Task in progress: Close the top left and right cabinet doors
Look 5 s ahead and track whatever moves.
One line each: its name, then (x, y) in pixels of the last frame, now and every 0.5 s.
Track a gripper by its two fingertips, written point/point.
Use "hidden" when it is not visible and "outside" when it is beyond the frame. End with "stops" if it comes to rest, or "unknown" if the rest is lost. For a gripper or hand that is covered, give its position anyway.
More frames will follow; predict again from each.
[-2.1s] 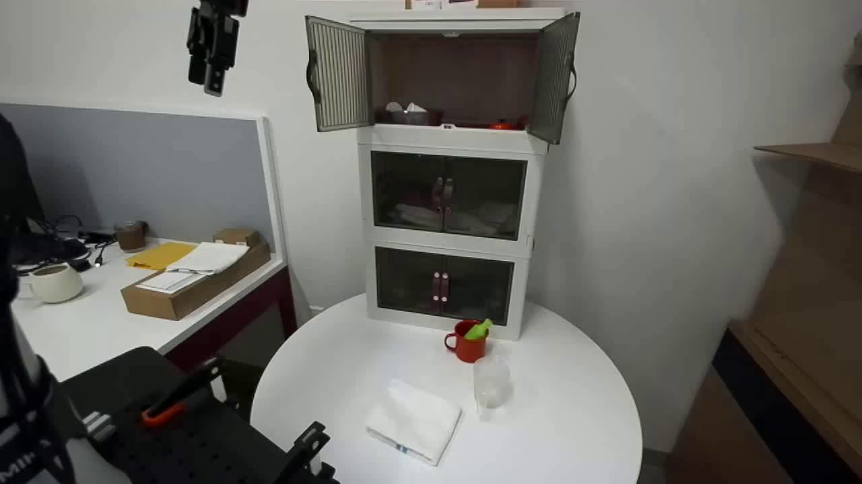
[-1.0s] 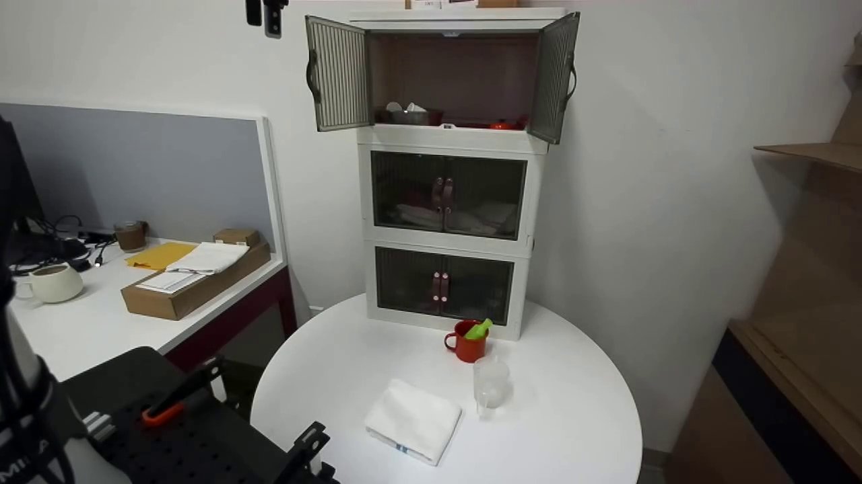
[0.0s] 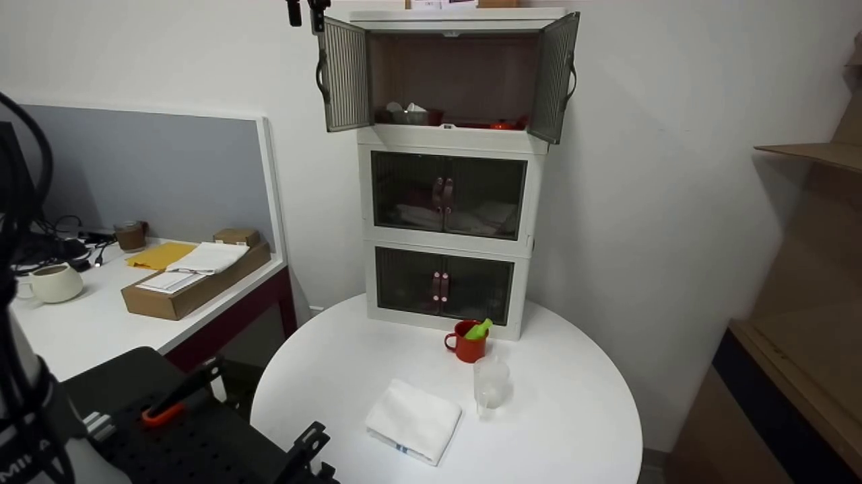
ribbed translucent cabinet door: (346, 74) (361, 75) (367, 76) (407, 78) stops
gripper: (320, 35)/(299, 27) (327, 32)/(308, 23) (370, 34)/(355, 33) (396, 17)/(391, 7) (381, 28)/(381, 14) (313, 46)/(308, 41) (278, 46)/(260, 65) (283, 46)/(258, 66) (268, 32)/(240, 67) outside/(337, 4) outside/(466, 5)

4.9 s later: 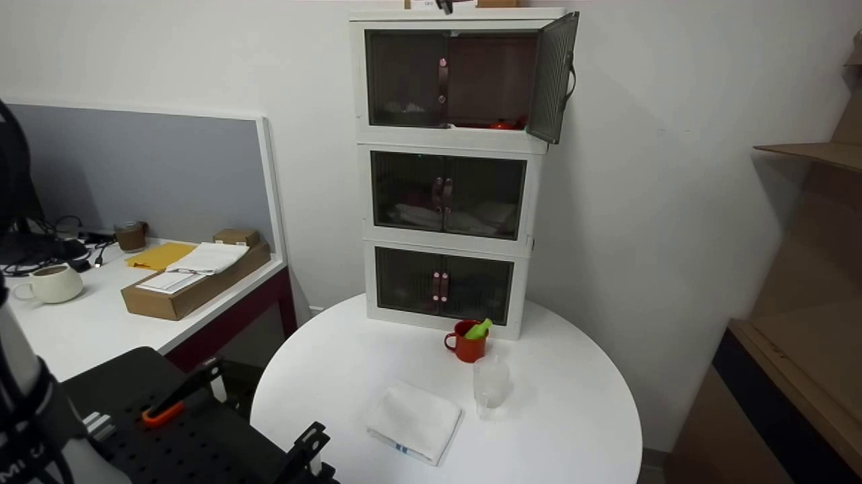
gripper: outside/(453, 7) outside outside outside outside outside/(573, 0) outside/(565, 14) (601, 13)/(544, 27) (587, 20)/(534, 31) outside/(457, 3) outside

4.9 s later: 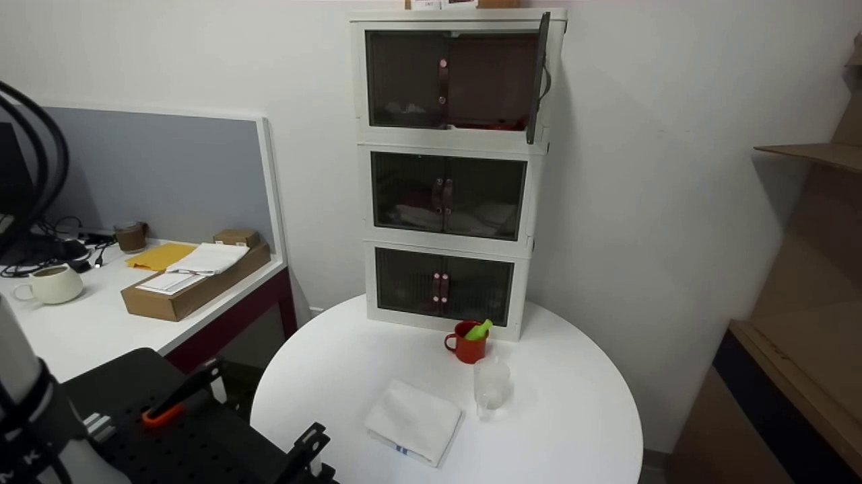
ribbed translucent cabinet door: (537, 78) (533, 78) (529, 78) (524, 78) (506, 79) (497, 79) stops
gripper: outside outside (643, 29)/(589, 51) (598, 52)/(553, 69) (551, 54)/(509, 67) (526, 64)/(481, 67) (520, 53)/(477, 56) (517, 56)/(476, 61) (513, 54)/(473, 58) (511, 61)/(472, 62) (509, 66)/(470, 67)

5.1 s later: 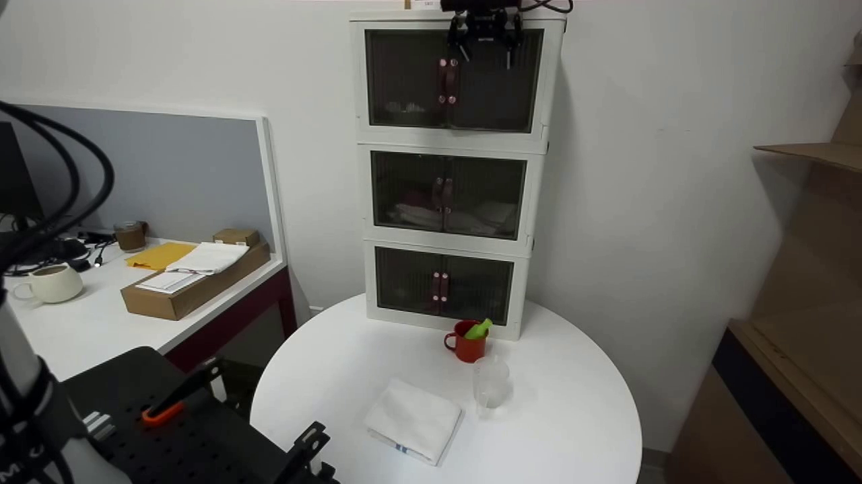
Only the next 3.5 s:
gripper: (509, 66)/(470, 67) (524, 60)/(485, 63) (532, 69)/(492, 73) (509, 85)/(471, 90) (511, 89)/(473, 93) (519, 80)/(479, 84) (496, 93)/(454, 97) (437, 98)/(395, 101)

